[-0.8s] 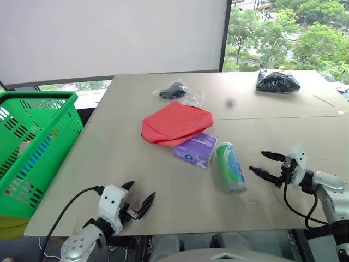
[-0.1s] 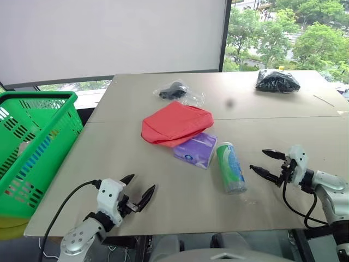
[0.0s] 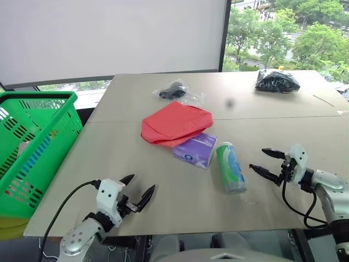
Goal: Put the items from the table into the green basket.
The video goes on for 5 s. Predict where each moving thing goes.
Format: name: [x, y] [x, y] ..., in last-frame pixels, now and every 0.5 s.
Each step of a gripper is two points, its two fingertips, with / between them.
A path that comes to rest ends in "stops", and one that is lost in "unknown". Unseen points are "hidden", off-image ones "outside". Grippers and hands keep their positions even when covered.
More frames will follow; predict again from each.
red fabric pouch: [177, 124] [177, 124] [177, 124] [215, 87] [256, 81] [283, 110] [294, 122] [294, 122] [303, 124] [323, 132] [320, 130]
purple tissue pack: [195, 148] [195, 148] [197, 148] [196, 148] [193, 148] [189, 148] [187, 148] [179, 125] [83, 87] [14, 122] hidden
green and blue canister: [231, 168] [232, 169] [234, 169] [234, 169] [230, 168] [226, 167] [224, 166] [224, 166] [230, 168] [240, 170] [238, 170]
left gripper: [135, 174]/[155, 185] [131, 159]/[149, 176] [125, 155]/[143, 173] [141, 129]/[160, 148] [157, 117]/[176, 133] [163, 127]/[182, 138] [173, 147]/[182, 143] [171, 139]/[170, 124] [76, 109]/[70, 94] outside [142, 110]/[156, 122]
right gripper: [261, 150]/[249, 165] [220, 118]/[217, 140] [201, 113]/[202, 125] [240, 86]/[241, 90] [267, 78]/[264, 87] [265, 102]/[256, 118] [256, 110]/[248, 129] [246, 103]/[240, 122] [225, 89]/[219, 109] [208, 83]/[200, 104] [222, 110]/[211, 129]

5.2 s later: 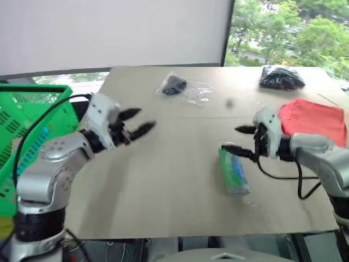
red fabric pouch: [313, 125] [302, 126] [300, 126] [304, 126] [304, 126] [302, 124] [301, 124] [303, 124] [312, 127] [317, 130] [316, 130]
green and blue canister: [234, 169] [232, 166] [229, 159] [203, 124] [187, 116] [182, 117] [175, 116] [132, 93] [8, 110] [17, 135] hidden
left gripper: [142, 110]/[156, 122] [157, 145]/[162, 166] [159, 147]/[166, 169] [163, 120]/[172, 128] [170, 106]/[180, 110] [176, 104]/[188, 107] [173, 100]/[185, 103] [133, 80]/[143, 80] [19, 110]/[10, 85] [2, 112]/[12, 96] [64, 125]/[77, 120]
right gripper: [234, 129]/[221, 146] [238, 158]/[223, 175] [234, 157]/[223, 172] [212, 127]/[199, 142] [197, 120]/[183, 135] [193, 120]/[179, 137] [191, 118]/[177, 141] [204, 112]/[192, 136] [211, 100]/[207, 128] [210, 99]/[207, 127] [220, 111]/[214, 135]

